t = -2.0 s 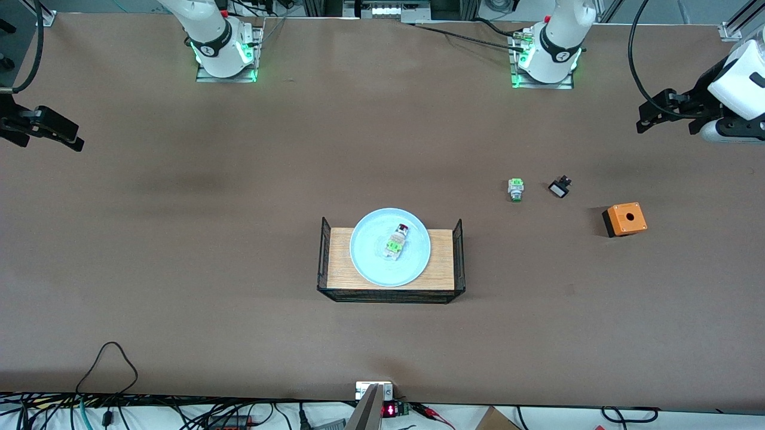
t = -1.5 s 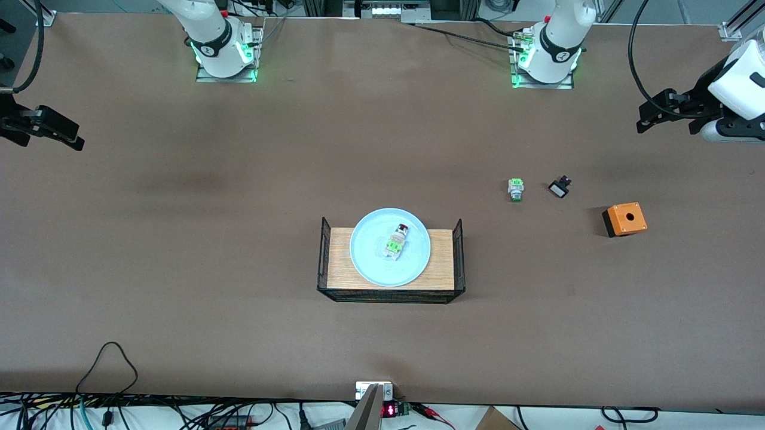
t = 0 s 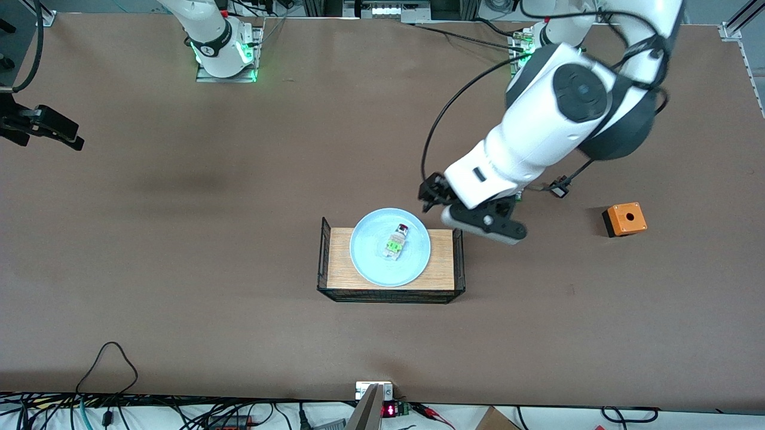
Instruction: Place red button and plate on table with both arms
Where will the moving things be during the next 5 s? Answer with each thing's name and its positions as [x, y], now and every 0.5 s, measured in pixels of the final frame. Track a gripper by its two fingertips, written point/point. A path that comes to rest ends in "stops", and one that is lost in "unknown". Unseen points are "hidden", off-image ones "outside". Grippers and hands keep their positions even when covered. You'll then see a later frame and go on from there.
red button with white and green body: [396, 241] [396, 241] [396, 241] [396, 241] [396, 241] [413, 228] [492, 229] [585, 234] [587, 253] [589, 260] [588, 259]
robot's left gripper: [426, 208]/[468, 221] [382, 231]/[419, 247] [376, 230]/[411, 246] [377, 235]/[405, 248] [383, 240]/[398, 247] [396, 230]/[412, 237] [501, 215]/[520, 221] [591, 228]/[609, 234] [579, 250]/[594, 255] [582, 260]/[595, 264] [578, 260]/[597, 266]
robot's right gripper: [29, 142]/[80, 146] [29, 142]/[80, 146] [29, 142]/[80, 147] [30, 143]/[80, 147] [31, 144]/[81, 148] [31, 144]/[81, 148] [31, 144]/[81, 148] [54, 146]/[99, 148] [136, 133]/[176, 147] [218, 146]/[252, 164] [310, 154]/[340, 175]

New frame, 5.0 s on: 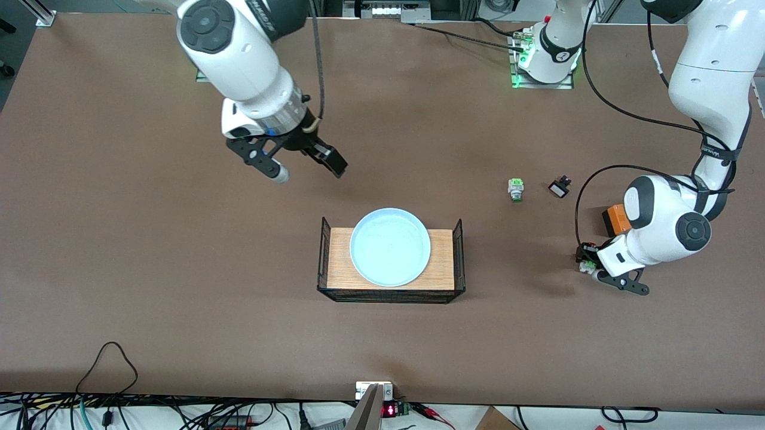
light blue plate: [390, 247] [390, 247] [390, 247] [390, 247] [390, 247] [390, 248] [392, 251] [397, 252] [405, 251] [407, 244] [364, 229]
robot's left gripper: [578, 260]/[596, 266] [578, 254]/[609, 265] [603, 232]/[640, 244] [632, 208]/[677, 215] [635, 174]/[683, 175] [621, 163]/[667, 164] [633, 159]/[678, 158] stops
robot's right gripper: [309, 154]/[339, 175] [327, 171]/[349, 199] [353, 187]/[374, 215] [358, 202]/[378, 230] [358, 208]/[377, 235] [362, 213]/[379, 236] [370, 223]/[376, 231] [373, 226]/[374, 228] [380, 224]/[381, 225] [383, 213]/[384, 214] [339, 194]/[340, 195]

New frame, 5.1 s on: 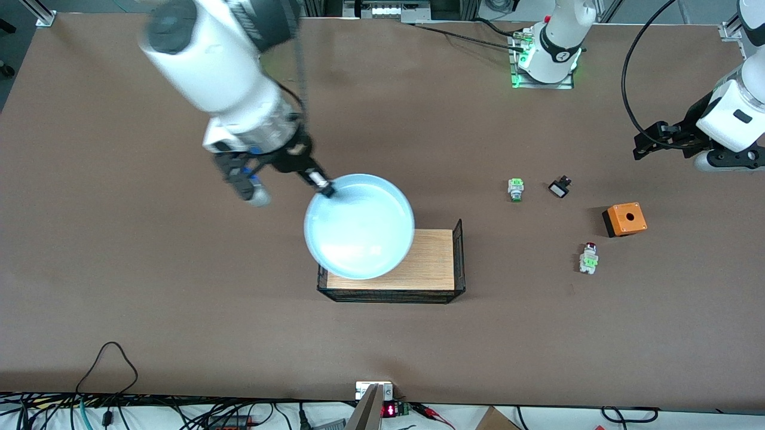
light blue plate: [359, 227] [269, 221] [202, 208] [168, 205] [178, 205] [195, 203] [200, 201] stops
robot's right gripper: [327, 193]/[328, 194] [232, 196]/[233, 197] [152, 196]/[154, 196] [115, 201]/[117, 201] [143, 208]/[145, 207] [157, 205]/[158, 205] [167, 203]/[168, 203] [154, 200]/[173, 197] [110, 198]/[146, 194] [78, 185]/[121, 185] [21, 162]/[69, 166]

